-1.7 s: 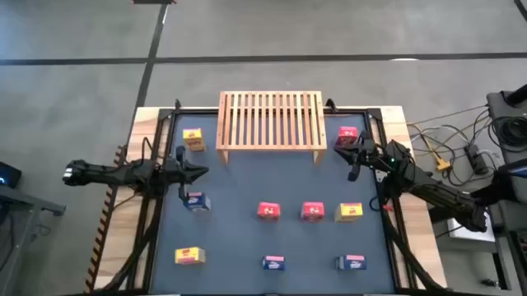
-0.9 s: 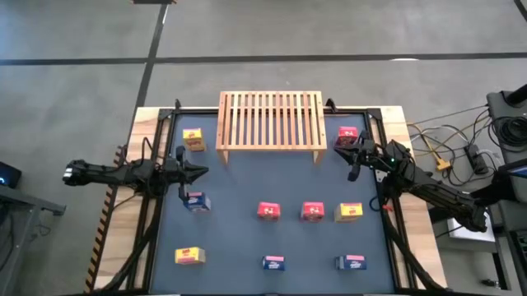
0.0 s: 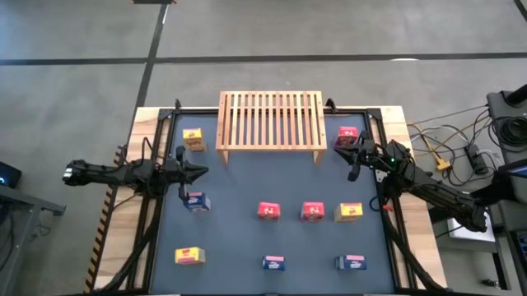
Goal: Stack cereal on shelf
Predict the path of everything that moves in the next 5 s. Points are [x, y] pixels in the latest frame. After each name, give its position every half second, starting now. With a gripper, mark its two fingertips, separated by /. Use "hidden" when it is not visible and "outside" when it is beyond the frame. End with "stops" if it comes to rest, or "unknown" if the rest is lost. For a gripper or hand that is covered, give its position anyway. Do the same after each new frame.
robot's left gripper: [209, 169]/[209, 169] [209, 169]/[209, 169] [209, 169]/[209, 169] [209, 169]/[209, 169] [209, 169]/[209, 169] [208, 169]/[208, 169] [200, 161]/[200, 161] [190, 155]/[190, 155] [189, 140]/[190, 143] [197, 160]/[200, 176] [194, 177]/[195, 192]

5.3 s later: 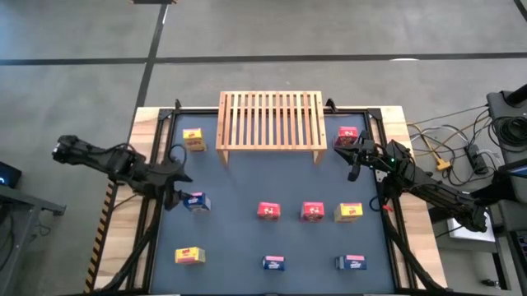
blue cereal box: [197, 202] [197, 202] [197, 202] [197, 202] [197, 202] [198, 203] [203, 188] [202, 147] [206, 116] [219, 93] [227, 93]
robot's left gripper: [192, 182]/[193, 196] [194, 185]/[195, 200] [194, 191]/[195, 206] [189, 193]/[191, 207] [191, 192]/[193, 205] [193, 197]/[194, 205] [196, 182]/[196, 191] [193, 141]/[196, 152] [200, 113]/[203, 122] [213, 87]/[215, 96] [222, 87]/[223, 94]

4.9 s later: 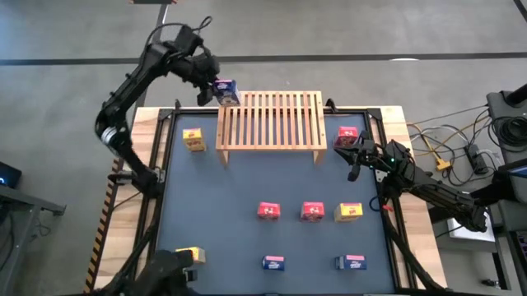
robot's left gripper: [222, 87]/[222, 95] [228, 84]/[229, 91] [228, 86]/[229, 93] [228, 85]/[229, 94] [220, 82]/[221, 92] [204, 80]/[206, 91] [203, 98]/[207, 109] [205, 108]/[210, 119] [212, 111]/[217, 120] [226, 111]/[229, 121] [230, 111]/[233, 121]

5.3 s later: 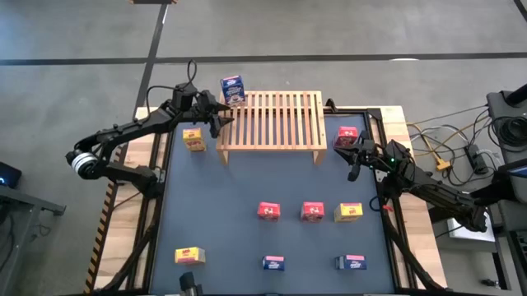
robot's left gripper: [230, 109]/[233, 119] [227, 106]/[232, 116] [227, 107]/[232, 116] [218, 104]/[223, 114] [221, 102]/[226, 112] [222, 102]/[227, 112] stops

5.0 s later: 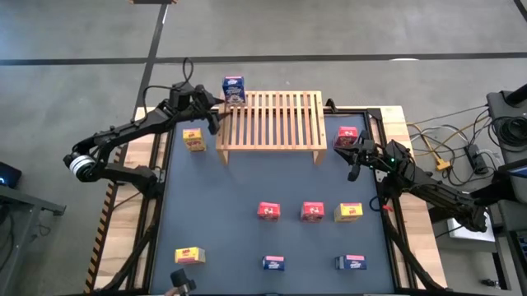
robot's left gripper: [225, 102]/[229, 113] [214, 105]/[219, 116] [214, 127]/[214, 141] [213, 123]/[215, 138] [217, 119]/[219, 133] [221, 128]/[222, 142] [230, 141]/[230, 156] [234, 139]/[234, 154] [236, 141]/[236, 156] [239, 146]/[239, 160] [228, 147]/[228, 160]
robot's right gripper: [333, 150]/[333, 150] [334, 145]/[334, 145] [341, 141]/[341, 141] [329, 139]/[329, 139] [321, 153]/[321, 153] [313, 192]/[313, 192] [307, 218]/[307, 216] [295, 240]/[294, 228] [293, 260]/[291, 247] [286, 270]/[285, 251] [280, 275]/[279, 251]

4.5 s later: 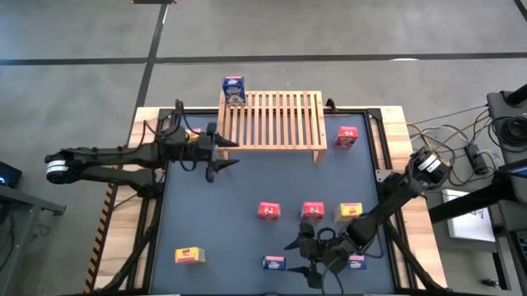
blue cereal box: [273, 263] [274, 262] [274, 261] [275, 260] [275, 259] [275, 258] [274, 259] [273, 252] [266, 217] [254, 169] [242, 120]
robot's left gripper: [239, 146]/[239, 160] [228, 147]/[228, 160] [216, 146]/[216, 160] stops
robot's right gripper: [286, 270]/[285, 251] [280, 275]/[279, 251] [280, 269]/[280, 246] [282, 266]/[283, 246] [281, 265]/[282, 248] [282, 263]/[282, 250] [281, 263]/[281, 252] [280, 260]/[279, 247] [275, 205]/[275, 192] [265, 142]/[266, 130] [249, 114]/[249, 104]

